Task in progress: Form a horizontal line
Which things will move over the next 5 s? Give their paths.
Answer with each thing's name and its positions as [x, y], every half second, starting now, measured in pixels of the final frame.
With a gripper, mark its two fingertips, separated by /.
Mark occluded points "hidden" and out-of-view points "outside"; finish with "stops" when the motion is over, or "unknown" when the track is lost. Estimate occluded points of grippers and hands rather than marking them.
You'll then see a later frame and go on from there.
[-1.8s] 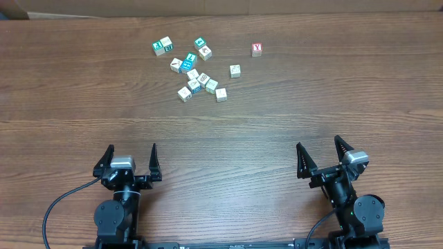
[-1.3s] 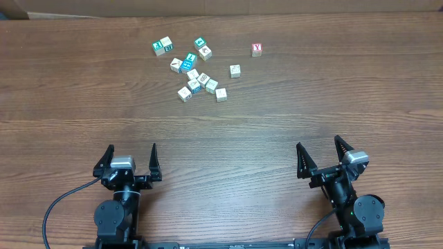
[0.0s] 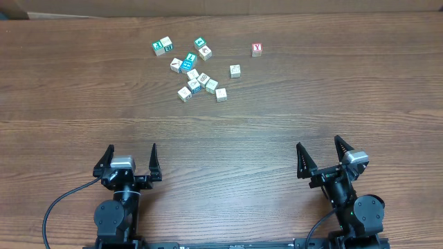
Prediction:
robot's left gripper: [113, 147]/[151, 145] [113, 147]/[151, 145] [113, 147]/[151, 145] [113, 147]/[151, 145] [113, 147]/[151, 145] [113, 147]/[151, 145] [113, 147]/[151, 145] [113, 147]/[151, 145] [113, 147]/[151, 145] [114, 145]/[152, 144] [113, 134]/[155, 139]

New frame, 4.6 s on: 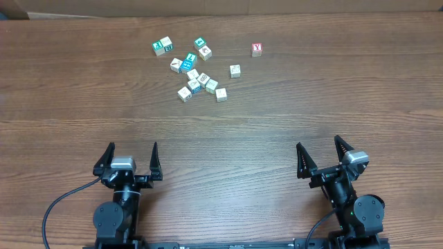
white picture block: [192, 75] [192, 75] [192, 75] [192, 75] [192, 75] [192, 75] [192, 75] [192, 75] [192, 75] [192, 75] [178, 81]
robot's left gripper: [114, 145]/[152, 144] [110, 132]/[155, 142] [50, 168]/[126, 188] [44, 12]/[116, 32] outside [158, 27]/[187, 23] [179, 52]/[203, 53] [179, 61]/[201, 64] [178, 63]/[198, 65] [196, 60]/[196, 60] [176, 73]/[180, 73]

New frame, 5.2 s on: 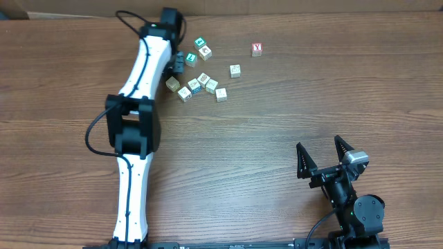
robot's left gripper: [162, 72]/[169, 72] [171, 63]/[196, 63] [174, 59]/[200, 62] [176, 60]/[194, 63] [174, 62]/[191, 63] [172, 59]/[193, 60] [175, 63]/[191, 63] [169, 67]/[182, 66] [169, 62]/[183, 61] [172, 61]/[180, 61] [168, 55]/[176, 55]

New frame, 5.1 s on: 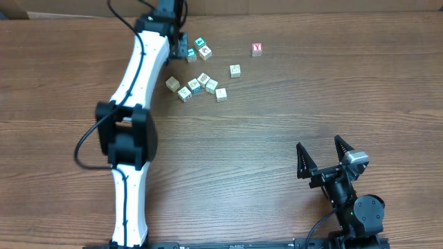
robot's left gripper: [166, 50]/[174, 50] [155, 56]/[166, 54] [159, 83]/[169, 82] [172, 92]/[183, 91] [160, 74]/[183, 69] [156, 74]/[178, 64] [157, 86]/[183, 70] [160, 83]/[180, 72] [162, 83]/[179, 72] [164, 87]/[181, 76] [167, 86]/[179, 78]

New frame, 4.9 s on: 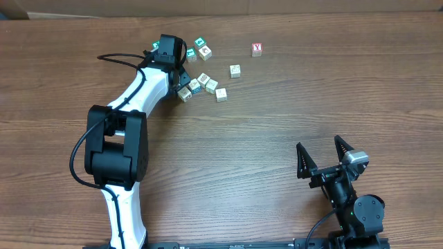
robot's left gripper: [167, 86]/[179, 78] [166, 87]/[177, 80] [167, 88]/[175, 83] [164, 91]/[171, 87] [146, 74]/[155, 70] [155, 98]/[163, 95] [193, 125]/[202, 123] [196, 128]/[203, 127] [194, 124]/[201, 123] [193, 123]/[202, 122] [190, 124]/[205, 123]

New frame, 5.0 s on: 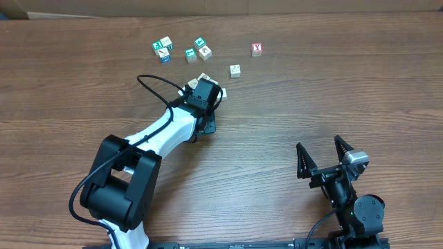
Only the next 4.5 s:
robot's left gripper: [190, 124]/[205, 123] [193, 122]/[202, 121] [193, 120]/[202, 120] [193, 120]/[202, 120] [192, 118]/[201, 117] [190, 115]/[199, 114] [190, 115]/[200, 115] [193, 112]/[200, 111] stops

